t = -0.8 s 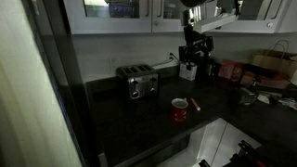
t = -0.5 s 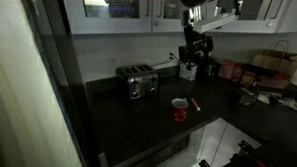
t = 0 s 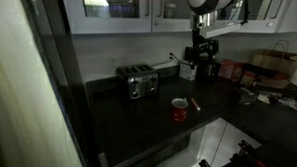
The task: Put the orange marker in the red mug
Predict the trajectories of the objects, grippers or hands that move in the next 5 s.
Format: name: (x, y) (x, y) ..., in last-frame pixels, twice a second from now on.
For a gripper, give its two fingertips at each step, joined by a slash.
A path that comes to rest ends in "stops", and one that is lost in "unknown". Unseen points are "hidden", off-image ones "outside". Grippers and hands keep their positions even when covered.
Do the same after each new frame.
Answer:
orange marker: (195, 104) (195, 104) (195, 104) (195, 104) (195, 104) (195, 104) (194, 102) (192, 96) (185, 87) (180, 88) (177, 93)
gripper: (209, 64)/(193, 69) (209, 79)/(195, 82) (203, 92)/(190, 93) (202, 98)/(190, 99) (201, 101)/(190, 102) (198, 102)/(190, 103) (194, 102)/(192, 102) (190, 94)/(188, 94) (186, 85)/(184, 85) (172, 77)/(171, 78) (172, 89)/(172, 90)

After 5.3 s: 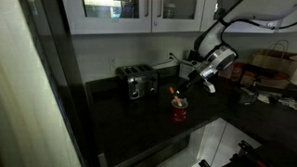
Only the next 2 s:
orange marker: (175, 96) (175, 97) (178, 101) (178, 108) (178, 108)
gripper: (174, 95)/(174, 96) (173, 95)/(173, 96) (177, 94)/(177, 96) (180, 85)/(177, 88) (181, 83)/(175, 85)

